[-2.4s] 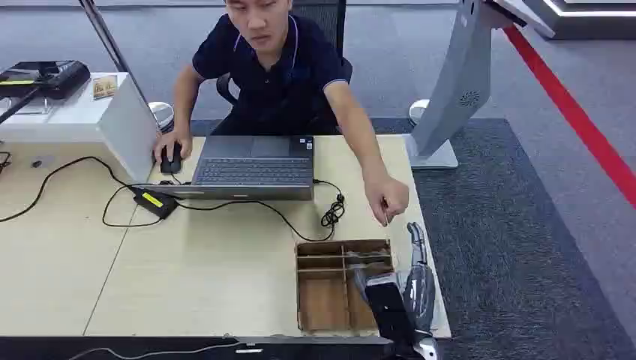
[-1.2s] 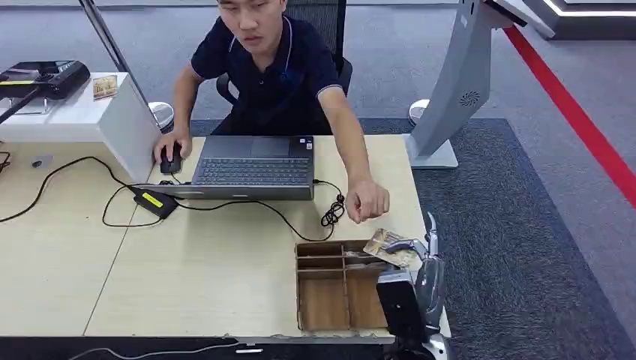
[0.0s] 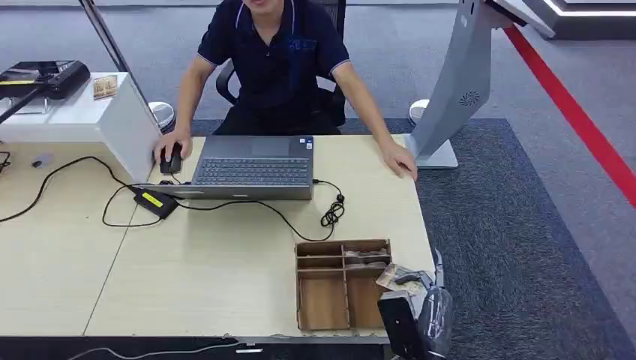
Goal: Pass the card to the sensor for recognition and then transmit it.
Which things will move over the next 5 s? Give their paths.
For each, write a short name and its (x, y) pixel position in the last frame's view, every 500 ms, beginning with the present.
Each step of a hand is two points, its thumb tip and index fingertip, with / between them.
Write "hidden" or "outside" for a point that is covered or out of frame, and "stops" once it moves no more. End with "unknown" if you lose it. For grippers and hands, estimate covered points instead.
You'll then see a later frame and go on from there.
beige printed card: (401, 281) (401, 287) (403, 291) (410, 291) (423, 295) (437, 300) (438, 300) (449, 273) (439, 246) (415, 223) (399, 200)
robot hand: (399, 289)/(396, 280) (399, 294)/(394, 287) (401, 298)/(396, 291) (408, 299)/(404, 291) (422, 303)/(417, 294) (435, 309)/(430, 299) (436, 309)/(431, 299) (445, 284)/(443, 272) (436, 260)/(432, 245) (412, 239)/(406, 224) (384, 229)/(423, 198)
human hand on the right: (400, 175)/(414, 179) (400, 175)/(414, 179) (400, 175)/(414, 179) (400, 176)/(414, 180) (400, 176)/(414, 180) (400, 176)/(414, 180) (400, 176)/(414, 180) (403, 179)/(423, 193) (403, 198)/(419, 216) (386, 200)/(398, 218) (383, 188)/(396, 195)

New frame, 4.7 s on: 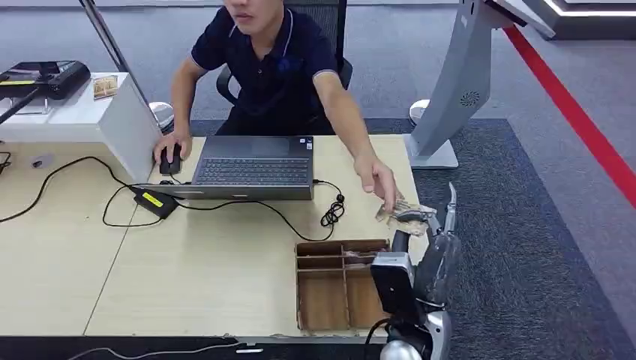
beige printed card: (405, 216) (396, 189) (388, 166) (388, 167) (388, 168) (388, 171) (386, 175) stops
robot hand: (401, 232)/(396, 217) (373, 228)/(440, 185) (366, 236)/(432, 192) (363, 251)/(418, 203) (359, 263)/(404, 212) (358, 266)/(388, 222) (366, 264)/(371, 245) (374, 264)/(364, 266) (363, 270)/(371, 250) (349, 280)/(381, 223) (348, 281)/(379, 224)
human hand on the right: (376, 193)/(389, 211) (388, 184)/(400, 185) (385, 170)/(391, 169) stops

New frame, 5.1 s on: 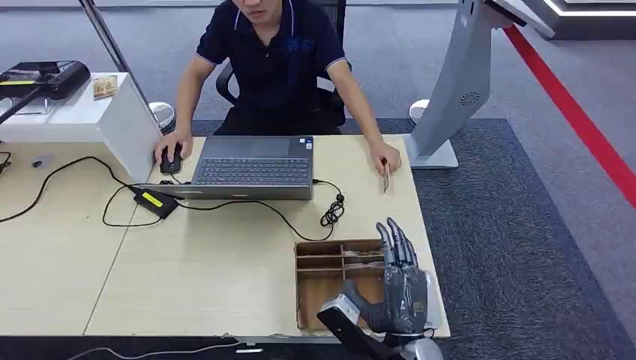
robot hand: (348, 281)/(379, 225) (349, 281)/(380, 226) (351, 280)/(380, 227) (352, 279)/(381, 227) (354, 278)/(382, 227) (355, 277)/(383, 227) (356, 277)/(384, 226) (361, 274)/(387, 224) (367, 270)/(392, 222) (371, 267)/(395, 219) (372, 266)/(395, 219)

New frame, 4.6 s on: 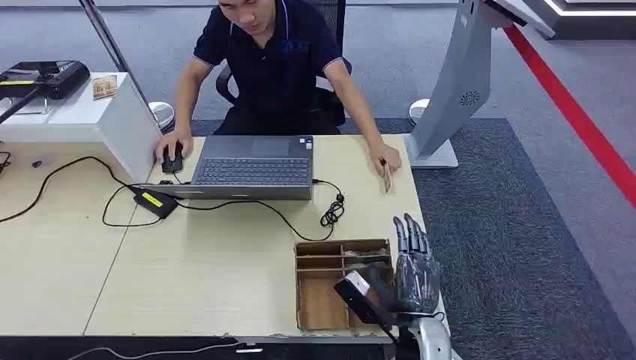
robot hand: (372, 267)/(396, 219) (373, 266)/(395, 219) (373, 265)/(394, 220) (369, 264)/(388, 222) (367, 264)/(383, 226) (367, 263)/(379, 230) (368, 263)/(378, 234) (368, 263)/(377, 235) (367, 263)/(375, 236) (365, 262)/(372, 237) (366, 261)/(370, 244)

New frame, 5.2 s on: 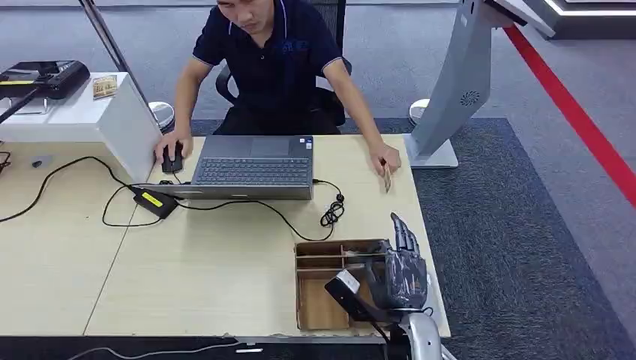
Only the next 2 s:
beige printed card: (387, 177) (387, 177) (390, 171) (393, 163) (396, 157)
yellow hotel card: (366, 257) (367, 254) (381, 238) (400, 219) (414, 204)
robot hand: (368, 261)/(370, 250) (369, 260)/(370, 251) (381, 248)/(383, 240) (397, 234)/(399, 225) (409, 223)/(411, 214)
human hand on the right: (383, 175)/(391, 171) (383, 175)/(391, 171) (388, 169)/(389, 172) (395, 161)/(386, 172) (400, 155)/(385, 173)

